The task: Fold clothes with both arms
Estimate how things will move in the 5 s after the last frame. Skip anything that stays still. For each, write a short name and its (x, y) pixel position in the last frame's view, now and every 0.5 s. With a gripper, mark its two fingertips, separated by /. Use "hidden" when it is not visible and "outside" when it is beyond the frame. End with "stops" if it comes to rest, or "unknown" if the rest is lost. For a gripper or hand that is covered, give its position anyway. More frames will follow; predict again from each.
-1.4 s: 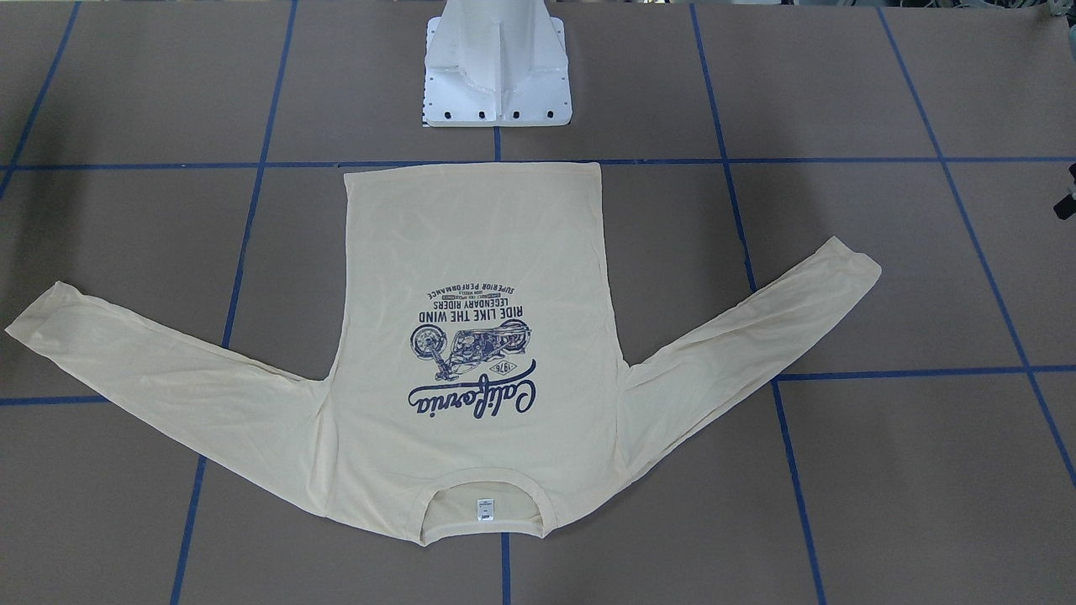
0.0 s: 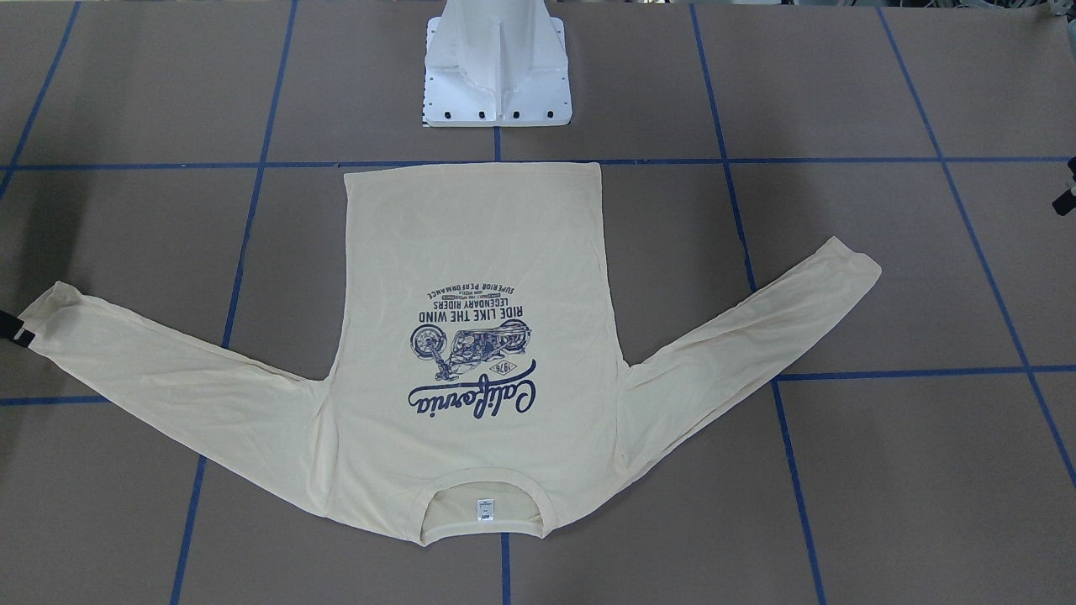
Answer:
cream long-sleeve printed shirt: (461, 358) (461, 358) (461, 358) (461, 358) (461, 358) (461, 358) (461, 358) (465, 358) (480, 359) (499, 360) (513, 361)
robot's left gripper: outside/(1058, 213) outside/(1060, 209) outside/(1053, 192) outside/(1054, 194) outside/(1053, 193) outside/(1053, 193) outside/(1052, 191) outside/(1057, 200) outside/(1060, 205) stops
robot's right gripper: (29, 340)/outside (36, 345)/outside (42, 347)/outside (41, 342)/outside (35, 335)/outside (23, 330)/(20, 329) (25, 321)/(25, 321) (64, 323)/(63, 322) (247, 361)/(246, 361) (411, 369)/(409, 369) (547, 351)/(546, 351)

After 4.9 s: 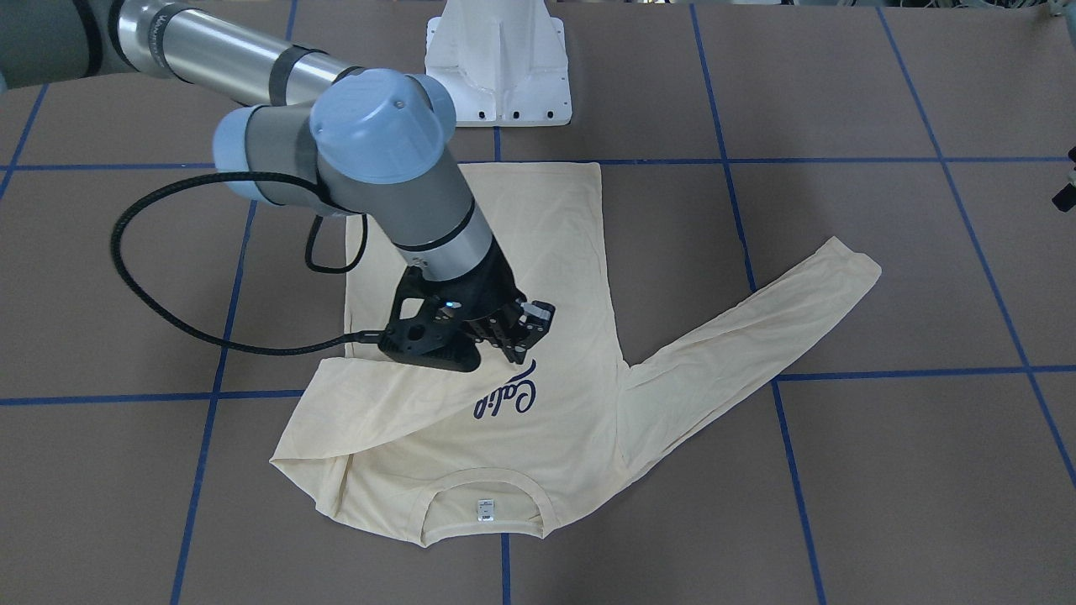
robot's left gripper: outside/(1060, 209) outside/(1051, 213) outside/(1047, 214) (1038, 252)/(974, 225) (948, 282)/(888, 266) (920, 289)/(877, 277) (904, 281)/(875, 274) (891, 278)/(865, 272) (885, 277)/(862, 271) (876, 275)/(870, 274) (854, 263)/(854, 263)
robot's right gripper: (516, 358)/(514, 358) (591, 329)/(590, 329) (616, 332)/(614, 332) (646, 324)/(594, 324) (541, 318)/(478, 312) (423, 315)/(367, 304) (405, 317)/(350, 306) (405, 319)/(351, 307) (406, 318)/(351, 307) (406, 317)/(351, 306) (365, 317)/(312, 304)

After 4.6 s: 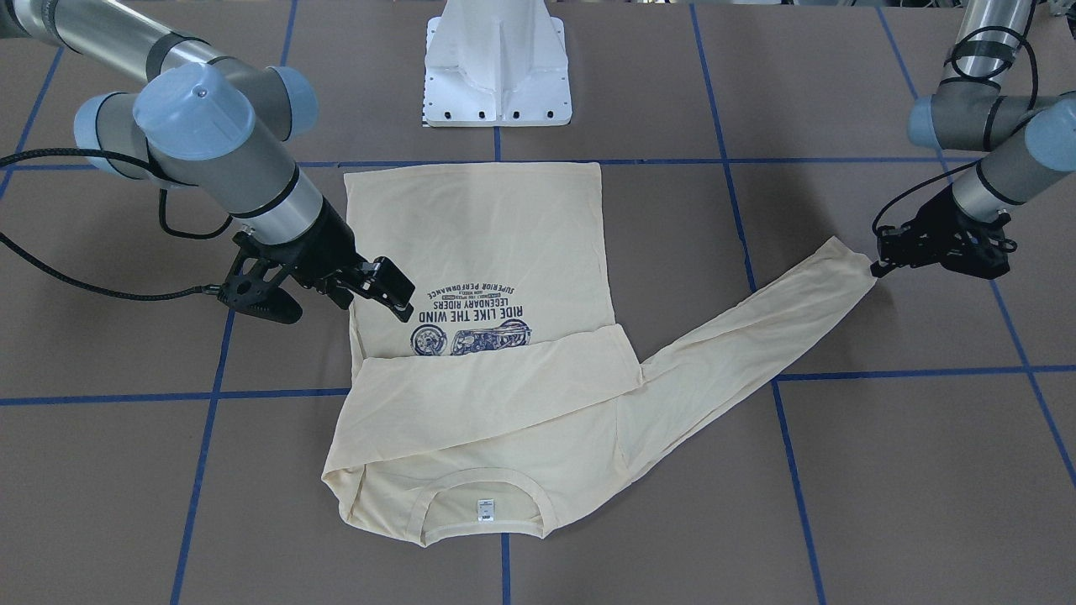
cream long-sleeve printed shirt: (516, 355) (508, 355) (500, 356) (493, 356) (487, 355) stops
robot's left gripper: (873, 274)/(873, 274) (846, 264)/(846, 263) (747, 308)/(747, 308) (532, 314)/(531, 314) (410, 320)/(410, 319) (375, 319)/(374, 319) (383, 307)/(345, 303) (488, 273)/(425, 257) (578, 249)/(521, 227) (604, 262)/(546, 243) (605, 263)/(546, 245)
robot's right gripper: (406, 317)/(351, 306) (343, 319)/(291, 305) (211, 338)/(161, 320) (118, 342)/(66, 323) (111, 344)/(59, 324) (113, 344)/(60, 325) (128, 331)/(76, 313) (259, 281)/(215, 261) (359, 230)/(322, 211) (374, 206)/(340, 188) (371, 198)/(338, 181)

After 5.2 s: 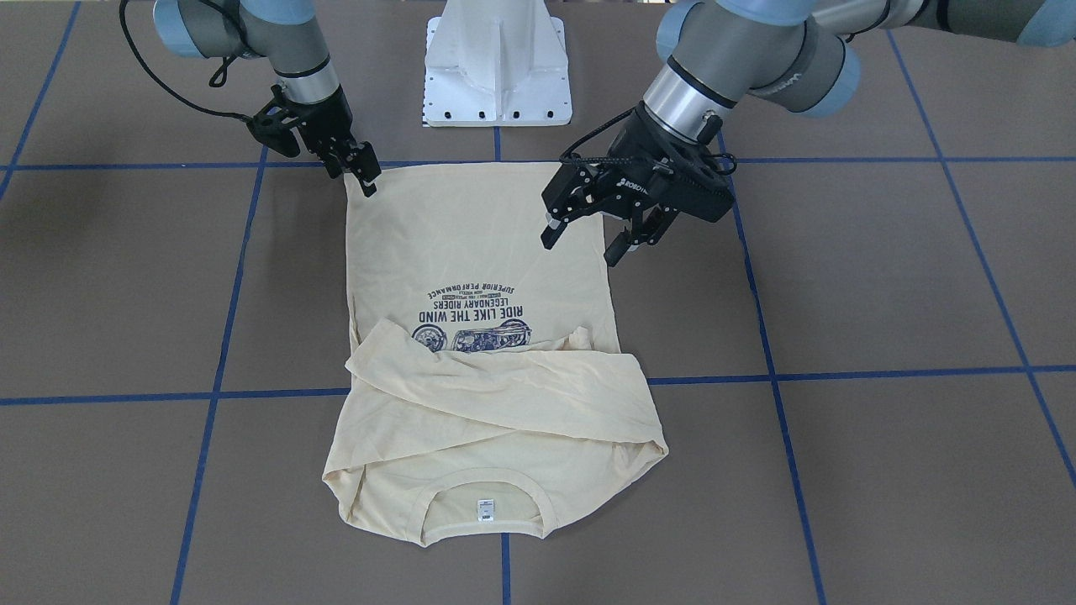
cream long-sleeve printed shirt: (482, 355) (482, 355) (482, 355) (482, 354) (480, 350) (477, 346) (474, 341) (472, 338) stops
robot's left gripper: (604, 264)/(546, 246) (603, 263)/(545, 246) (602, 262)/(544, 244) (603, 263)/(545, 245) (607, 260)/(550, 246) (603, 213)/(557, 211) (594, 162)/(554, 168) (594, 163)/(561, 169) (591, 164)/(564, 170) stops
robot's right gripper: (370, 196)/(338, 179) (370, 193)/(340, 177) (365, 192)/(342, 178) (361, 188)/(348, 181) (349, 178)/(348, 177) (344, 163)/(343, 162) stops

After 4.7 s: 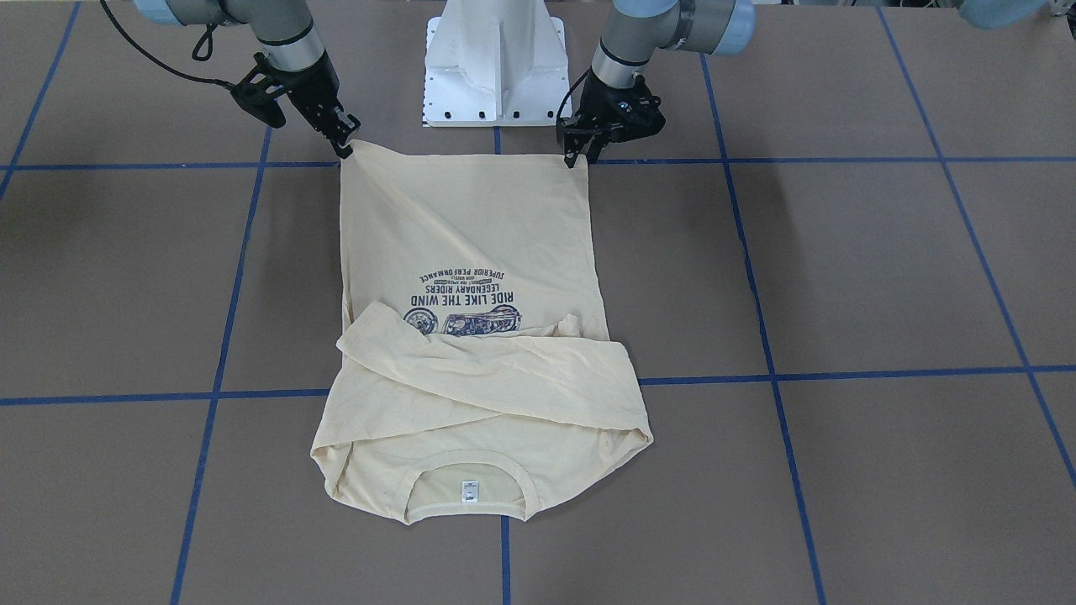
cream long-sleeve printed shirt: (472, 338) (474, 325) (475, 313) (476, 300) (478, 319) (480, 340) (482, 358) (482, 361) stops
robot's left gripper: (589, 162)/(567, 167) (583, 161)/(575, 163) (578, 147)/(577, 147) (577, 94)/(577, 95) (577, 99)/(576, 100) (616, 207)/(615, 207) (635, 264)/(634, 264) (635, 312)/(634, 312) (634, 378)/(633, 378) (636, 402)/(636, 402) (643, 414)/(642, 414)
robot's right gripper: (346, 157)/(345, 156) (347, 157)/(345, 156) (347, 156)/(345, 155) (353, 125)/(351, 125) (344, 134)/(342, 133) (335, 227)/(333, 226) (299, 308)/(297, 306) (318, 371)/(316, 369) (332, 424)/(331, 422) (335, 437)/(333, 435) (337, 444)/(336, 442)

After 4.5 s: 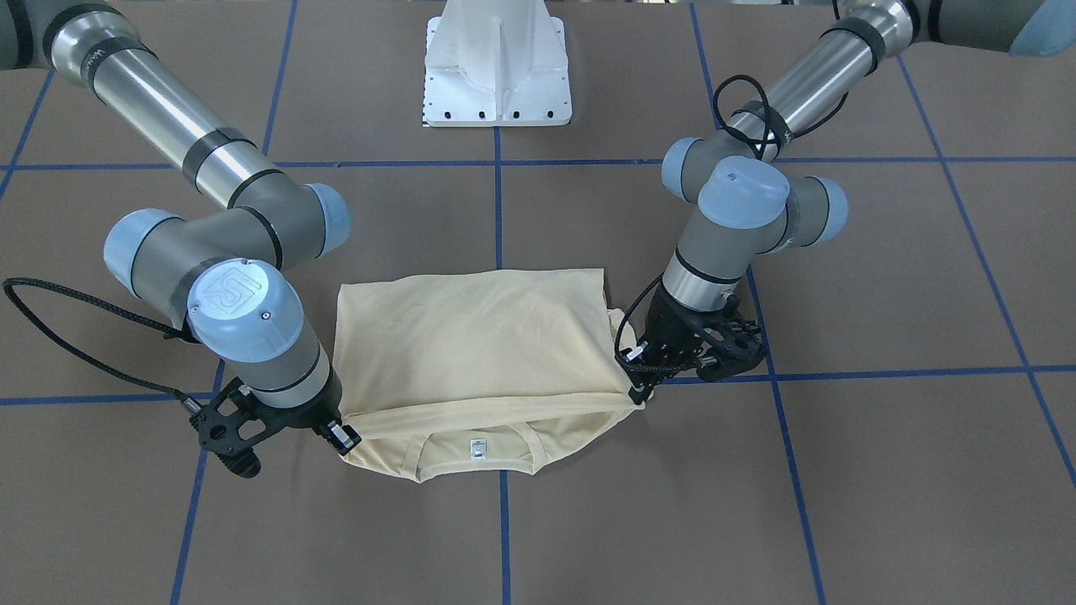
cream long-sleeve printed shirt: (482, 366) (482, 367) (482, 368) (482, 368) (482, 368) (482, 368) (482, 368) (482, 368) (482, 368) (463, 332) (443, 293)
robot's left gripper: (636, 401)/(635, 401) (642, 414)/(642, 414) (647, 416)/(645, 417) (661, 423)/(646, 428) (673, 420)/(653, 425) (682, 407)/(661, 412) (688, 403)/(666, 408) (690, 404)/(668, 409) (693, 407)/(672, 412) (699, 408)/(678, 412) (683, 390)/(662, 393)
robot's right gripper: (335, 437)/(333, 435) (337, 443)/(335, 441) (340, 452)/(337, 449) (359, 467)/(328, 435) (331, 390)/(296, 363) (346, 310)/(314, 290) (362, 297)/(334, 277) (364, 302)/(338, 282) (355, 309)/(335, 291) (344, 302)/(343, 302) (350, 222)/(349, 221)

